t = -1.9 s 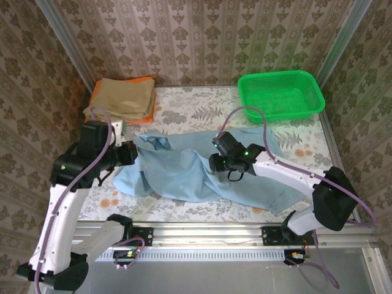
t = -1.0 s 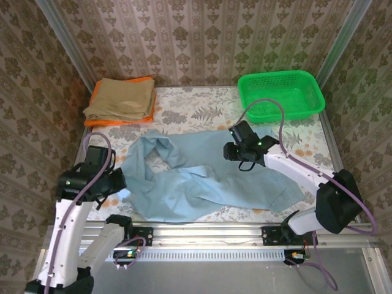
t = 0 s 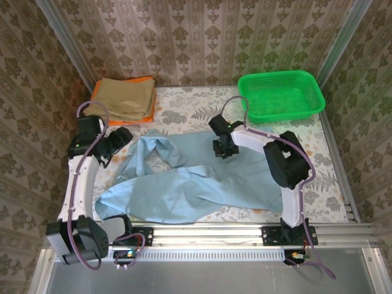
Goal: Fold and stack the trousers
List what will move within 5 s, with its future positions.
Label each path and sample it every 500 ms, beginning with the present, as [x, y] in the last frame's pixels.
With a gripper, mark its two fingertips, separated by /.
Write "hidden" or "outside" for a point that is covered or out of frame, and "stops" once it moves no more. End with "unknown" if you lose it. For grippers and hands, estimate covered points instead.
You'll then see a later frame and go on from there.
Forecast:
light blue trousers: [205, 173] [210, 178] [213, 181] [213, 181] [214, 183] [217, 183] [220, 184] [222, 184] [218, 181] [215, 180] [213, 179]
robot's left gripper: [117, 147]/[129, 136] [142, 140]/[153, 133] [132, 152]/[144, 143] [144, 166]/[144, 166] [137, 147]/[138, 146] [131, 139]/[141, 135] [174, 146]/[185, 146] [181, 165]/[186, 165] [168, 151]/[169, 151] [151, 125]/[166, 122] [109, 164]/[125, 149]
robot's right gripper: [222, 153]/[225, 153] [250, 168]/[253, 169] [185, 147]/[198, 142] [187, 165]/[188, 165] [192, 190]/[193, 190] [191, 196]/[193, 196] [195, 197]/[199, 195] [200, 193]/[206, 191] [213, 168]/[226, 167] [224, 170]/[236, 171] [220, 171]/[232, 171]

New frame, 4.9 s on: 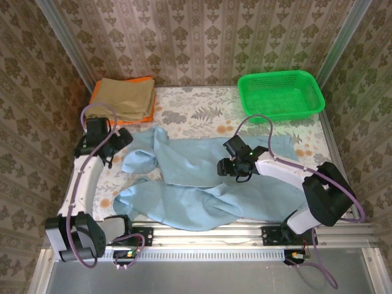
light blue trousers: [213, 179] [213, 179] [211, 180] [209, 180] [207, 181] [206, 181] [215, 176] [219, 174] stops
robot's left gripper: [108, 150]/[127, 137] [126, 174]/[133, 163] [119, 146]/[120, 146] [101, 139]/[102, 138] [70, 172]/[80, 151] [147, 162]/[157, 155] [173, 147]/[181, 140] [169, 143]/[183, 135] [127, 176]/[144, 163] [109, 187]/[121, 168] [113, 186]/[124, 166]
robot's right gripper: [221, 170]/[233, 171] [219, 171]/[231, 171] [219, 169]/[230, 169] [219, 170]/[231, 170] [220, 167]/[233, 167] [236, 155]/[237, 155] [255, 151]/[255, 151] [265, 142]/[266, 142] [214, 172]/[223, 170] [153, 190]/[159, 182] [155, 187]/[156, 185]

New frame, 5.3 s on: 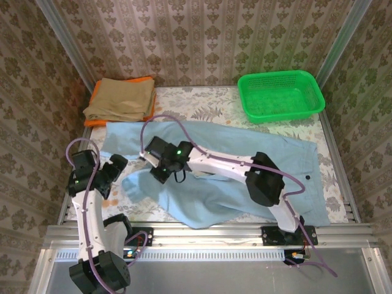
light blue trousers: [222, 173] [235, 167] [235, 167] [234, 167] [231, 168] [224, 170] stops
robot's left gripper: [112, 182]/[124, 163] [128, 178]/[143, 163] [141, 167]/[151, 159] [155, 154]/[156, 154] [131, 142]/[133, 141] [115, 156]/[116, 155] [112, 161]/[113, 160] [106, 130]/[123, 117] [108, 174]/[121, 161] [117, 171]/[123, 166] [112, 155]/[112, 155]
robot's right gripper: [157, 173]/[158, 172] [195, 140]/[200, 138] [189, 139]/[197, 137] [210, 153]/[217, 151] [219, 154]/[227, 153] [218, 154]/[226, 153] [215, 150]/[223, 149] [214, 154]/[222, 154] [205, 160]/[212, 158] stops

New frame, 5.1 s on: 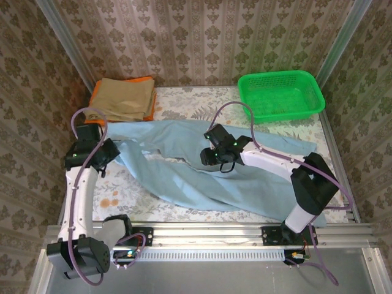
light blue trousers: [221, 168] [219, 169] [216, 170] [218, 168] [219, 158] [219, 158] [219, 158] [219, 156] [218, 155] [216, 153] [215, 151]
robot's left gripper: [110, 153]/[111, 152] [103, 172]/[103, 171] [90, 176]/[91, 176] [99, 157]/[99, 157] [106, 146]/[106, 146] [106, 140]/[107, 140] [109, 141]/[109, 140] [109, 141]/[110, 140] [110, 141]/[110, 140] [107, 129]/[107, 129] [118, 128]/[120, 126]
robot's right gripper: [204, 158]/[212, 157] [204, 156]/[212, 155] [219, 169]/[232, 165] [233, 162]/[243, 163] [232, 142]/[242, 143] [267, 164]/[284, 173] [262, 192]/[279, 204] [261, 197]/[274, 208] [269, 191]/[270, 191] [272, 170]/[272, 170] [269, 165]/[269, 165]

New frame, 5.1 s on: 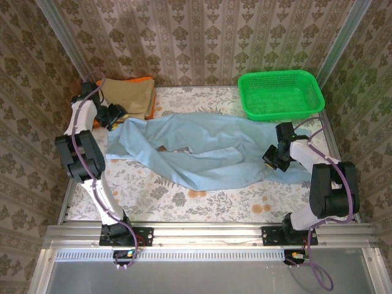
light blue trousers: [214, 150] [214, 150] [214, 149] [214, 149] [214, 149] [213, 150] [206, 154] [201, 157] stops
robot's left gripper: [118, 125]/[126, 117] [115, 142]/[116, 141] [116, 143]/[121, 137] [120, 145]/[124, 141] [122, 143]/[122, 143] [107, 136]/[107, 136] [81, 168]/[81, 167] [84, 191]/[93, 169] [147, 168]/[163, 158] [180, 194]/[192, 191] [176, 201]/[188, 196]
robot's right gripper: [269, 164]/[269, 164] [266, 159]/[266, 159] [264, 159]/[264, 159] [263, 159]/[264, 159] [263, 159]/[264, 160] [263, 160]/[263, 160] [261, 159]/[261, 159] [261, 169]/[262, 169] [261, 176]/[266, 179] [244, 196]/[253, 199] [241, 182]/[251, 186]

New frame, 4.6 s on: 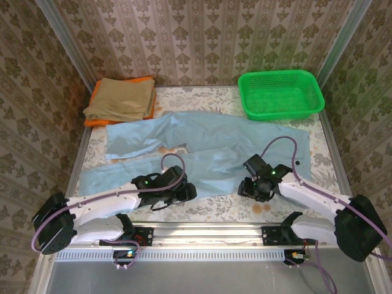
light blue trousers: [200, 159] [200, 159] [200, 158] [202, 163] [204, 167] [206, 171] [209, 167] [211, 165] stops
robot's left gripper: [181, 196]/[193, 193] [175, 201]/[187, 196] [168, 194]/[168, 193] [147, 181]/[147, 181] [148, 175]/[148, 175] [157, 169]/[158, 168] [161, 170]/[163, 169] [161, 152]/[163, 152] [164, 169]/[164, 169] [156, 158]/[157, 157] [154, 179]/[154, 178]
robot's right gripper: [242, 193]/[252, 196] [242, 181]/[250, 184] [246, 182]/[247, 182] [239, 214]/[240, 214] [238, 192]/[255, 197] [252, 176]/[255, 176] [269, 160]/[274, 161] [237, 164]/[242, 164] [241, 185]/[246, 185] [239, 168]/[245, 169] [240, 162]/[245, 163]

